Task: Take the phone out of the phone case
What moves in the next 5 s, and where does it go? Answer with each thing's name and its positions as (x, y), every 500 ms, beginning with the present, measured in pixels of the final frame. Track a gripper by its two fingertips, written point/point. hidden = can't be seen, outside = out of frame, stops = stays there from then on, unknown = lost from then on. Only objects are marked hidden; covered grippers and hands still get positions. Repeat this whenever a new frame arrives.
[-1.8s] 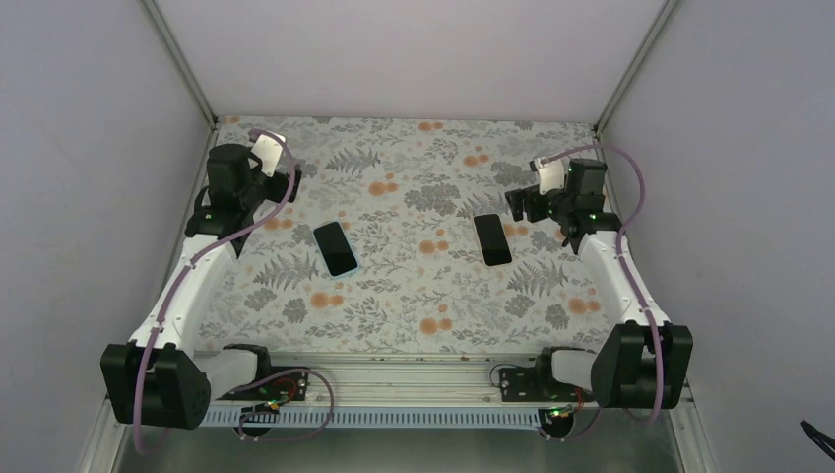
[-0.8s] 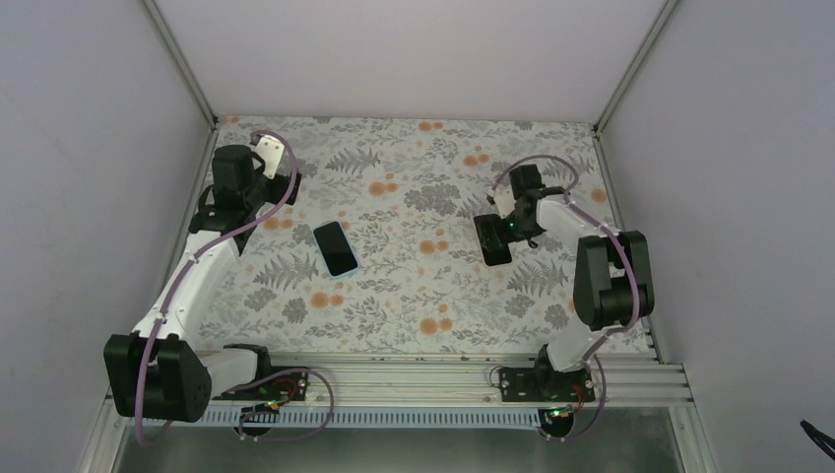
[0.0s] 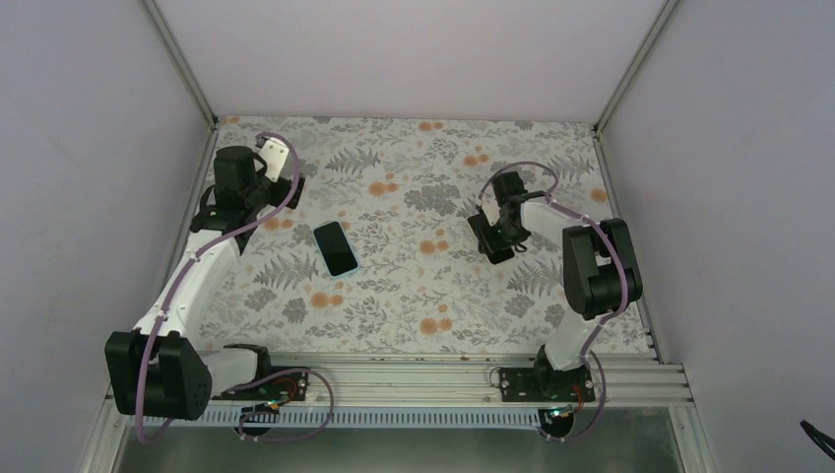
black phone: (491, 239) (447, 228) (409, 218) (395, 215) (393, 212) (391, 204) (391, 201) (393, 204) (393, 204) (396, 213) (400, 224)
beige phone case: (491, 239) (447, 228) (409, 218) (395, 215) (393, 212) (391, 203) (391, 200) (393, 202) (393, 203) (396, 212) (400, 223)
robot's left gripper: (259, 158)/(300, 176) (344, 161)/(363, 183) (372, 211)/(384, 210) (378, 209)/(385, 207) (387, 209)/(387, 209) (378, 196)/(379, 198) (372, 198)/(373, 202) (374, 200)/(375, 203) (375, 200)/(376, 203) (383, 212)/(384, 215) (389, 227)/(389, 230)
robot's right gripper: (484, 249)/(504, 241) (451, 258)/(469, 240) (412, 227)/(429, 203) (398, 231)/(413, 206) (399, 234)/(415, 207) (437, 232)/(458, 195) (437, 221)/(462, 187) (432, 215)/(456, 181) (430, 212)/(453, 178) (427, 202)/(451, 169) (424, 180)/(448, 148)

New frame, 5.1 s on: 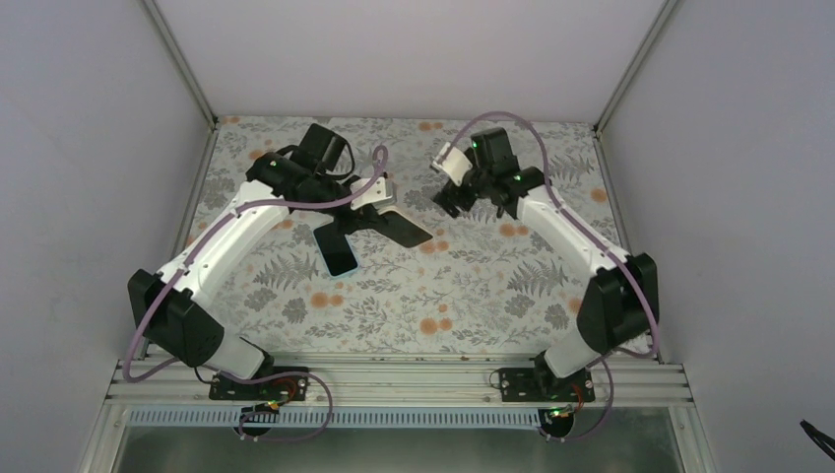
black phone: (401, 227) (404, 212) (405, 223) (406, 242) (406, 241) (408, 236) (409, 235) (407, 237) (407, 250) (410, 259) (415, 249)
beige phone case: (401, 226) (404, 211) (405, 222) (406, 240) (406, 240) (408, 235) (409, 233) (407, 236) (407, 249) (410, 257) (415, 248)
robot's left gripper: (385, 220)/(385, 224) (389, 201)/(389, 205) (391, 207)/(391, 210) (395, 235)/(394, 239) (393, 230)/(393, 234) (395, 228)/(395, 231) (397, 229)/(397, 232) (395, 228)/(395, 231) (400, 256)/(399, 259) (400, 248)/(399, 251) (406, 238)/(405, 241)
robot's right gripper: (432, 199)/(455, 165) (443, 234)/(463, 200) (436, 224)/(456, 191) (439, 198)/(459, 167) (448, 230)/(459, 197) (443, 256)/(448, 224) (439, 255)/(444, 225) (437, 249)/(443, 220) (434, 215)/(443, 185) (452, 253)/(457, 221) (449, 267)/(453, 234)

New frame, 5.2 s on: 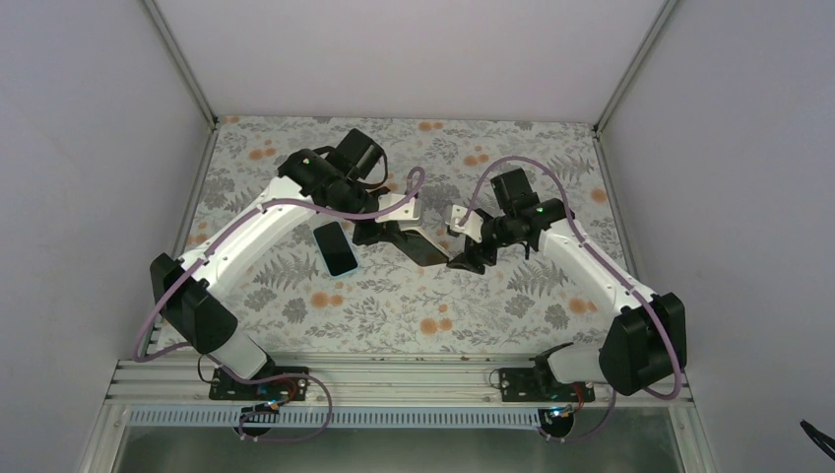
black phone: (417, 244) (419, 244) (417, 242) (414, 239) (415, 247) (416, 250) (416, 250) (416, 249) (414, 244) (410, 235) (404, 232)
beige phone case: (417, 243) (419, 243) (417, 241) (414, 238) (415, 245) (416, 248) (416, 248) (416, 247) (414, 243) (410, 234) (404, 231)
robot's left gripper: (405, 237)/(405, 241) (405, 237)/(404, 240) (404, 236)/(403, 240) (401, 233)/(401, 237) (401, 236)/(401, 239) (402, 241)/(401, 244) (403, 240)/(402, 244) (403, 240)/(402, 244) (402, 239)/(401, 242) (399, 228)/(398, 231) (391, 223)/(391, 227)
robot's right gripper: (449, 265)/(453, 232) (450, 262)/(455, 230) (449, 259)/(454, 228) (446, 253)/(452, 222) (449, 252)/(455, 220) (452, 256)/(457, 225) (452, 262)/(456, 231) (450, 263)/(453, 232) (448, 259)/(452, 228) (442, 242)/(452, 211) (430, 239)/(438, 207)

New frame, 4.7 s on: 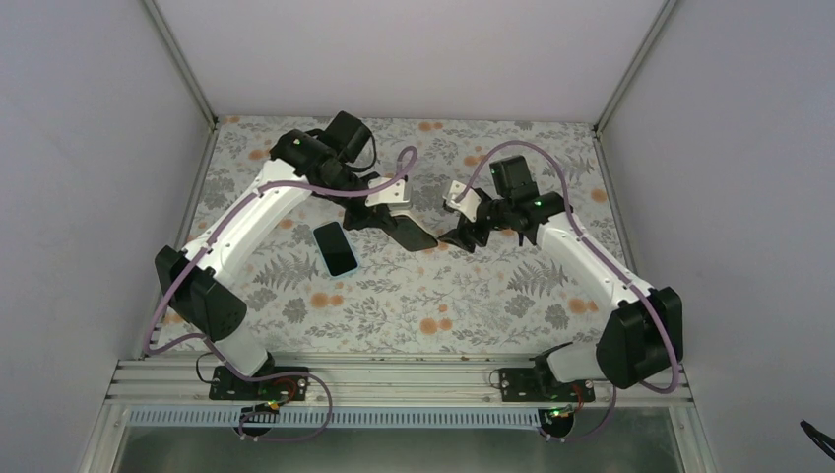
black phone: (408, 230) (399, 234) (388, 230) (384, 222) (381, 213) (391, 162) (405, 97) (410, 84) (411, 80) (412, 77) (410, 86)
beige phone case: (408, 229) (399, 233) (388, 229) (385, 220) (381, 213) (391, 162) (405, 97) (410, 84) (411, 80) (412, 77) (411, 86)
robot's left gripper: (396, 225)/(396, 229) (388, 225)/(387, 228) (371, 218)/(370, 222) (371, 212)/(370, 215) (378, 166)/(380, 199) (364, 131)/(372, 183) (383, 117)/(404, 164) (383, 90)/(415, 130) (385, 90)/(418, 128) (382, 87)/(416, 123) (375, 98)/(411, 122)
robot's right gripper: (439, 238)/(449, 207) (419, 239)/(425, 208) (402, 239)/(399, 209) (395, 230)/(394, 217) (390, 231)/(390, 228) (392, 198)/(393, 196) (410, 118)/(412, 117) (414, 107)/(415, 107) stops

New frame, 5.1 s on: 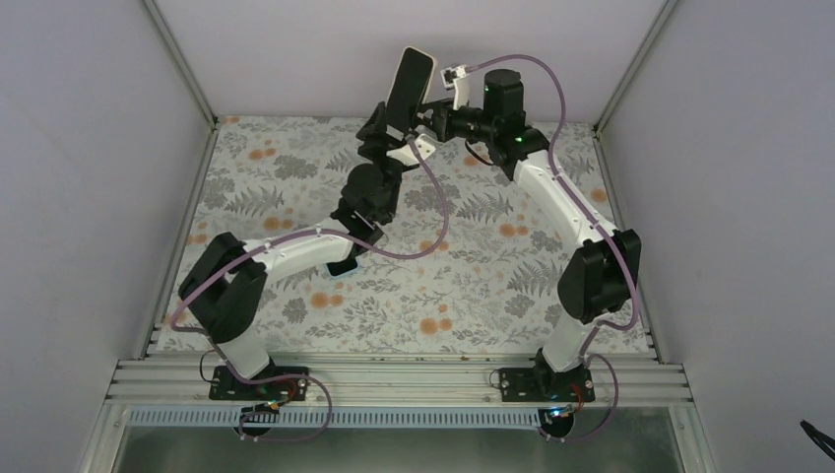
black phone: (410, 89) (412, 88) (414, 87) (406, 85) (392, 143) (407, 178) (420, 203) (435, 223) (442, 234) stops
beige phone case: (411, 89) (413, 88) (418, 88) (456, 102) (462, 197) (482, 245) (487, 251) stops
robot's left gripper: (381, 103)/(409, 120) (399, 113)/(408, 118) (404, 116)/(406, 117) (394, 112)/(396, 113) (374, 166)/(375, 168) (400, 194)/(400, 195) (412, 215)/(412, 217) (425, 234)/(425, 236) (450, 242)/(442, 273) (440, 242)/(434, 284) (337, 150)/(359, 191)
robot's right gripper: (410, 112)/(411, 112) (412, 113)/(413, 112) (415, 113)/(416, 113) (461, 121)/(463, 121) (464, 206)/(467, 204) (502, 244)/(511, 241) (522, 224)/(546, 213) (526, 218)/(553, 205) (527, 222)/(557, 206) (524, 222)/(555, 205) (472, 238)/(492, 214)

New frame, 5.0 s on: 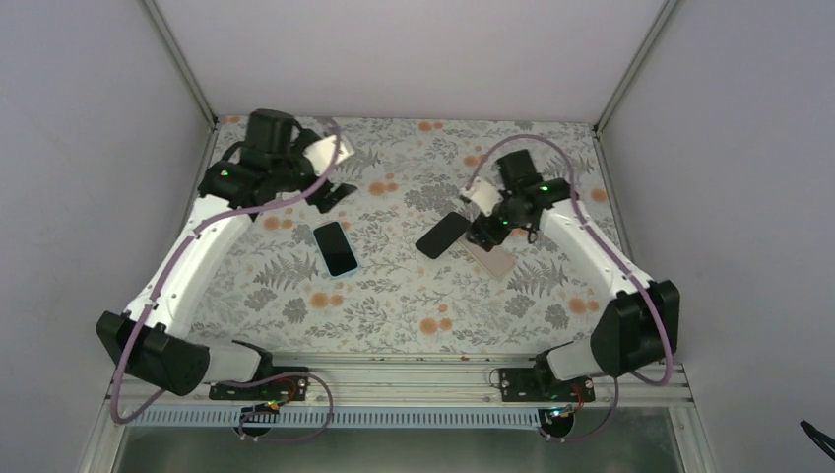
phone in light blue case: (335, 248) (335, 248) (335, 248) (335, 248) (335, 248) (335, 249) (332, 253) (322, 255) (314, 249) (316, 241) (314, 239)
robot's left gripper: (330, 148)/(354, 188) (249, 155)/(286, 179) (253, 166)/(288, 188) (258, 186)/(291, 202) (248, 188)/(284, 203) (245, 191)/(282, 204) (242, 194)/(279, 207) (240, 197)/(277, 210) (224, 199)/(264, 211) (222, 200)/(263, 212) (217, 198)/(259, 210)
robot's right gripper: (468, 239)/(488, 215) (455, 248)/(456, 248) (451, 234)/(451, 234) (400, 266)/(409, 245) (341, 253)/(365, 227) (329, 262)/(358, 242) (330, 279)/(354, 257) (311, 303)/(328, 280) (293, 288)/(309, 261) (334, 303)/(322, 269) (325, 259)/(315, 224)

